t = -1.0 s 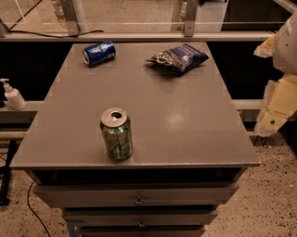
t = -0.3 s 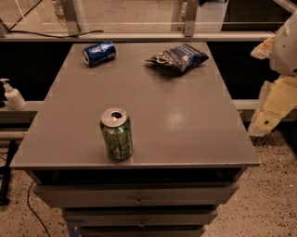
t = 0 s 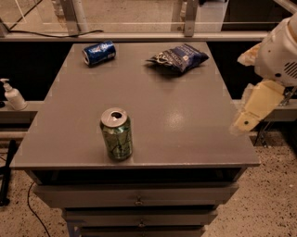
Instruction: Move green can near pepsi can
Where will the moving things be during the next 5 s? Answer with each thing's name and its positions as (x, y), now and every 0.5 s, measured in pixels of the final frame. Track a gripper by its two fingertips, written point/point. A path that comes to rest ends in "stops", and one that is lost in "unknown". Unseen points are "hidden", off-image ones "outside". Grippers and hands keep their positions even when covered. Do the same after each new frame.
green soda can: (117, 134) (117, 134) (117, 134) (117, 134) (117, 134) (117, 134) (117, 134) (115, 136) (119, 130) (128, 105) (127, 94)
robot gripper: (233, 131)/(238, 60) (204, 139)/(215, 73) (177, 155)/(190, 88) (154, 165)/(170, 97) (133, 167)/(153, 100) (113, 166)/(134, 102) (96, 164)/(116, 107) (96, 151)/(111, 116) (103, 137)/(116, 112) (112, 111)/(124, 88) (112, 99)/(124, 78)

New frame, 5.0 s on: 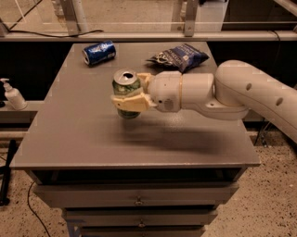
green soda can: (127, 94) (123, 71) (118, 54) (118, 47) (118, 48) (117, 50) (118, 50) stops
robot gripper: (112, 99)/(124, 78) (109, 75)/(121, 58) (105, 55)/(116, 41) (106, 48)/(117, 35) (106, 48)/(116, 37) (105, 51)/(115, 39) (106, 52)/(116, 40) (105, 54)/(118, 39) (102, 61)/(121, 36) (106, 65)/(130, 36) (117, 67)/(143, 34)

